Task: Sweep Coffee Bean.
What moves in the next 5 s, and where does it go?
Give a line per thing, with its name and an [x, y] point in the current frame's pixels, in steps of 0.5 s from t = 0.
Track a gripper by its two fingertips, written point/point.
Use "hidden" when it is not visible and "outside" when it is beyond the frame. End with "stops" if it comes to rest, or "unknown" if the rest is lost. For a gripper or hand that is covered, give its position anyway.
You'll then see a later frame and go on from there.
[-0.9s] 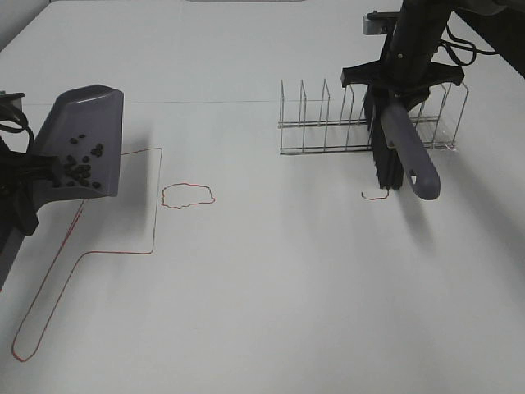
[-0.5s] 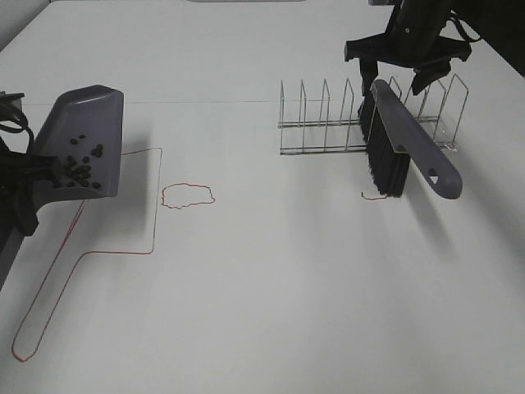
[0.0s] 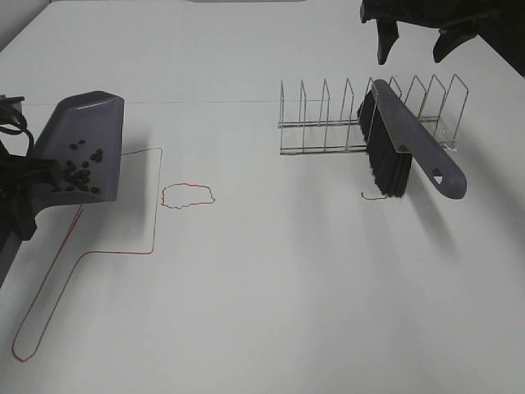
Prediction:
gray dustpan: [64, 173] [71, 201] [77, 208] [83, 213] [88, 217] stops
pile of coffee beans: [80, 172] [87, 196] [94, 201] [100, 204] [104, 207] stops
left gripper: [29, 239]/[2, 235] [40, 260]/[13, 255] [54, 250]/[14, 249] [68, 238]/[13, 242] [69, 208]/[4, 215] outside outside outside outside outside outside
right gripper: [381, 64]/[436, 62] outside outside outside [460, 78]/[523, 80] outside outside outside outside outside outside

